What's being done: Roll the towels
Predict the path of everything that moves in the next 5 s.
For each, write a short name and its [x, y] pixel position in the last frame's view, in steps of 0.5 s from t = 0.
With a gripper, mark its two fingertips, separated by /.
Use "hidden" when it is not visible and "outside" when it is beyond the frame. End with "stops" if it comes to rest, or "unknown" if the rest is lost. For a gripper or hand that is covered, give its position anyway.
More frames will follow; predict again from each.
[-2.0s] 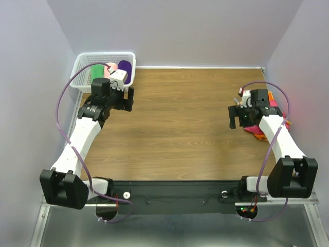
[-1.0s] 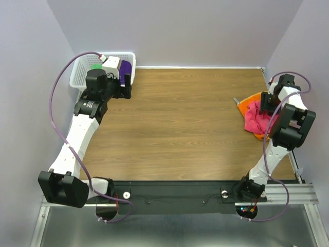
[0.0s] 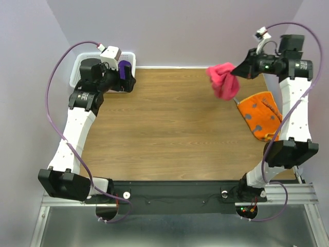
hot pink towel: [224, 81] [186, 126] [178, 135] [179, 135] [179, 135] [179, 135] [182, 130] [186, 125] [190, 120] [196, 118] [199, 116]
robot's left gripper: [118, 76]/[135, 80] [124, 90]/[139, 98] [137, 105]/[148, 110] [160, 106]/[167, 110] [162, 106]/[169, 110] [140, 101]/[148, 104] [140, 110]/[148, 113] [155, 111]/[163, 116] [166, 113]/[173, 117] [179, 125]/[183, 134] [181, 140]/[183, 149]
robot's right gripper: [232, 71]/[232, 71] [193, 117]/[193, 117] [185, 148]/[187, 143] [196, 122]/[201, 119] [189, 108]/[193, 106] [165, 114]/[168, 110] [169, 110]/[169, 110] [189, 69]/[189, 69] [208, 66]/[208, 66] [223, 67]/[223, 67] [224, 69]/[224, 69]

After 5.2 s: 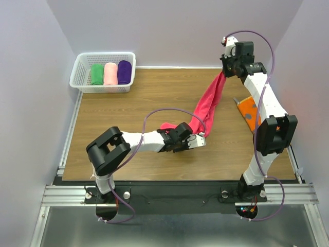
hot pink towel: [199, 116] [198, 119] [189, 126] [183, 129] [183, 129] [183, 128] [185, 123] stops
robot's left gripper: [180, 141]/[181, 146] [182, 141]/[182, 141] [154, 125]/[154, 125] [138, 102]/[142, 108] [153, 126]/[152, 134] [152, 132]/[150, 139] [148, 123]/[148, 123] [147, 130]/[147, 130] [147, 125]/[147, 128] [147, 124]/[147, 128] [147, 123]/[147, 130]
robot's right gripper: [224, 70]/[224, 70] [227, 69]/[227, 69] [225, 83]/[225, 83] [216, 94]/[216, 94] [216, 92]/[216, 92] [218, 92]/[218, 92] [223, 93]/[223, 93] stops

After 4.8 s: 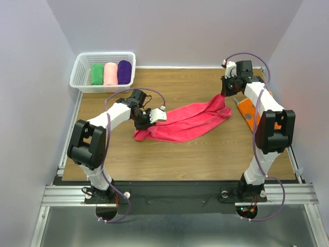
hot pink towel: [186, 123] [186, 123] [186, 123] [186, 123] [186, 123] [180, 119] [185, 100] [183, 120] [181, 133] [177, 123] [176, 118]
robot's left gripper: [146, 126]/[147, 130] [147, 123]/[147, 130] [146, 124]/[146, 131] [148, 120]/[149, 126] [148, 124]/[148, 124] [133, 102]/[133, 102] [120, 90]/[120, 90] [118, 97]/[118, 97] [127, 110]/[127, 110] [125, 100]/[125, 100] [124, 92]/[124, 92]
robot's right gripper: [222, 94]/[222, 94] [222, 94]/[222, 94] [222, 94]/[222, 94] [222, 94]/[222, 94] [222, 95]/[222, 95] [230, 89]/[230, 89] [252, 70]/[252, 70] [256, 75]/[256, 75] [230, 103]/[230, 103] [227, 93]/[227, 93] [228, 91]/[228, 91]

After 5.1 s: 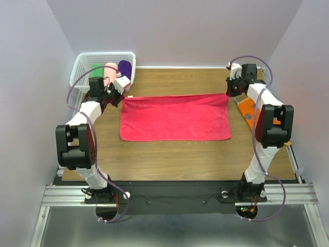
hot pink towel: [175, 118] [176, 123] [176, 126] stops
robot's left gripper: [124, 97]/[124, 97] [124, 112]/[124, 112] [124, 122]/[124, 122] [122, 125]/[122, 125] [122, 127]/[122, 127] [121, 128]/[121, 128] [121, 132]/[121, 132] [122, 134]/[122, 134] [120, 131]/[121, 137] [126, 128]/[128, 131] [134, 122]/[136, 124]
robot's right gripper: [227, 93]/[227, 93] [229, 103]/[229, 103] [230, 109]/[230, 109] [232, 114]/[232, 114] [232, 116]/[232, 116] [233, 122]/[233, 122] [232, 126]/[232, 126] [231, 128]/[231, 128] [230, 124]/[233, 121] [224, 126]/[225, 125] [222, 133]/[224, 132]

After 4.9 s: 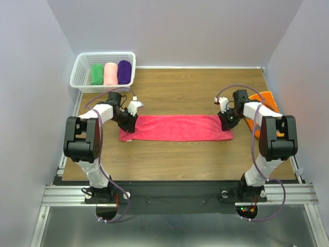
hot pink towel: [176, 128] [175, 127] [175, 127] [174, 131] [172, 138] [176, 134] [178, 132] [178, 132] [178, 131] [178, 124] [178, 124]
robot's left gripper: [133, 129]/[135, 131] [139, 102]/[142, 104] [134, 87]/[139, 90] [140, 98]/[143, 99] [153, 101]/[155, 101] [179, 92]/[183, 95] [147, 52]/[162, 57] [132, 80]/[146, 87] [128, 89]/[143, 95] [149, 122]/[154, 137] [172, 165]/[170, 172]
robot's right gripper: [222, 130]/[224, 129] [212, 151]/[212, 150] [203, 133]/[204, 132] [201, 145]/[202, 144] [187, 156]/[187, 156] [195, 126]/[195, 126] [187, 106]/[192, 103] [178, 98]/[182, 96] [172, 104]/[178, 102] [170, 98]/[178, 94] [179, 92]/[188, 88]

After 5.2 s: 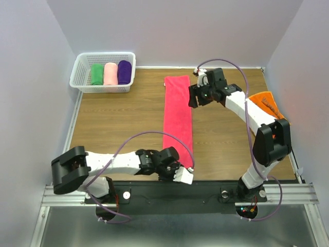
hot pink towel: [178, 124] [178, 124] [178, 124] [178, 123] [179, 126] [179, 122] [178, 116] [178, 113] stops
robot's left gripper: [175, 173]/[173, 178] [178, 166]/[177, 173] [179, 167]/[178, 171] [180, 168]/[180, 168] [180, 171]/[180, 171] [182, 151]/[182, 151] [183, 128]/[183, 128] [181, 120]/[181, 120] [181, 119]/[181, 119] [178, 108]/[178, 116] [154, 101]/[159, 115]
robot's right gripper: [189, 104]/[198, 101] [195, 106]/[203, 103] [195, 105]/[204, 103] [197, 106]/[205, 103] [197, 107]/[205, 104] [200, 106]/[208, 104] [204, 105]/[214, 102] [204, 105]/[218, 101] [205, 105]/[218, 101] [203, 105]/[215, 102] [179, 120]/[183, 117]

